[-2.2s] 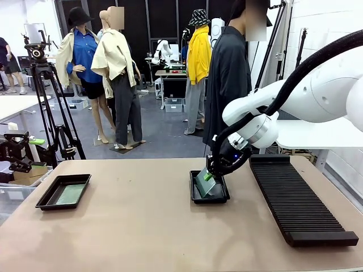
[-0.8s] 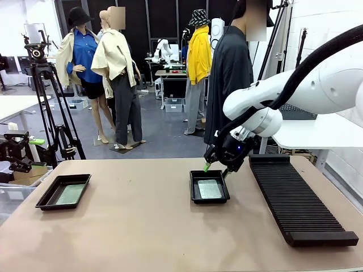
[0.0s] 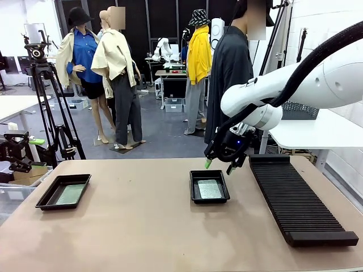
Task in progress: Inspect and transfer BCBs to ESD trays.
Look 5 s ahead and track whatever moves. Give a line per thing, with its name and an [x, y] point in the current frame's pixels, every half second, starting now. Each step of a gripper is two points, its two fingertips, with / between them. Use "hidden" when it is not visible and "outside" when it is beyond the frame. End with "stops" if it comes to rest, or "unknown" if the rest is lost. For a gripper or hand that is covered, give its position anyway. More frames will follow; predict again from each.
robot's left gripper: [44, 144]/[45, 165] [44, 144]/[45, 165] [44, 144]/[45, 165] [44, 144]/[45, 165] [44, 144]/[45, 165] [44, 144]/[45, 165] [44, 144]/[45, 165] [44, 144]/[45, 165] [53, 139]/[54, 159] [97, 127]/[93, 147] [138, 134]/[128, 152]
robot's right gripper: [227, 174]/[207, 167] [227, 174]/[207, 167] [227, 174]/[207, 167] [227, 174]/[207, 167] [240, 155]/[223, 143] [272, 146]/[260, 130] [294, 144]/[287, 125] [298, 149]/[295, 128] stops

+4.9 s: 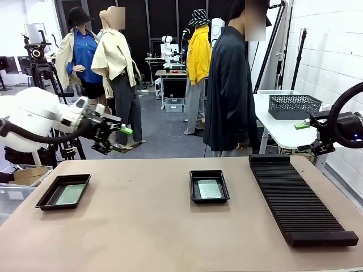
robot's left gripper: [131, 133]/[122, 151] [160, 137]/[148, 154] [180, 147]/[165, 161] [192, 161]/[174, 173] [198, 169]/[179, 178] [201, 177]/[182, 184] [203, 179]/[185, 186] [200, 183]/[189, 187] [194, 186]/[193, 186] stops

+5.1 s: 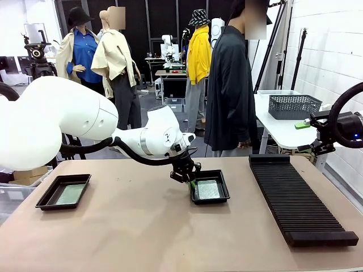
green circuit board: [208, 190] [199, 187] [182, 189] [165, 191] [149, 193] [133, 196] [124, 197] [120, 197] stops
black plastic tray: [208, 188] [199, 185] [182, 187] [164, 189] [147, 191] [130, 193] [120, 194] [116, 194] stops
robot's left gripper: [194, 187]/[193, 187] [184, 184]/[183, 185] [169, 186]/[168, 186] [149, 187]/[149, 187] [132, 190]/[132, 190] [115, 192]/[114, 192] [102, 193]/[102, 193] [100, 192]/[99, 192] [105, 189]/[94, 190] [109, 184]/[88, 187] [109, 184]/[87, 187]

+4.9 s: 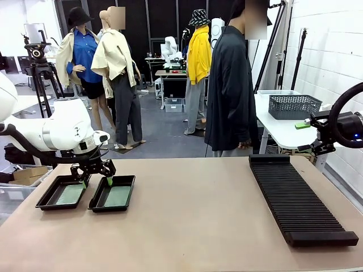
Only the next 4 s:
robot's left gripper: [109, 184]/[87, 187] [110, 184]/[87, 187] [110, 184]/[87, 187] [110, 184]/[87, 187] [112, 174]/[91, 180] [93, 154]/[77, 167] [69, 146]/[61, 165] [48, 145]/[45, 166] [46, 143]/[45, 164]

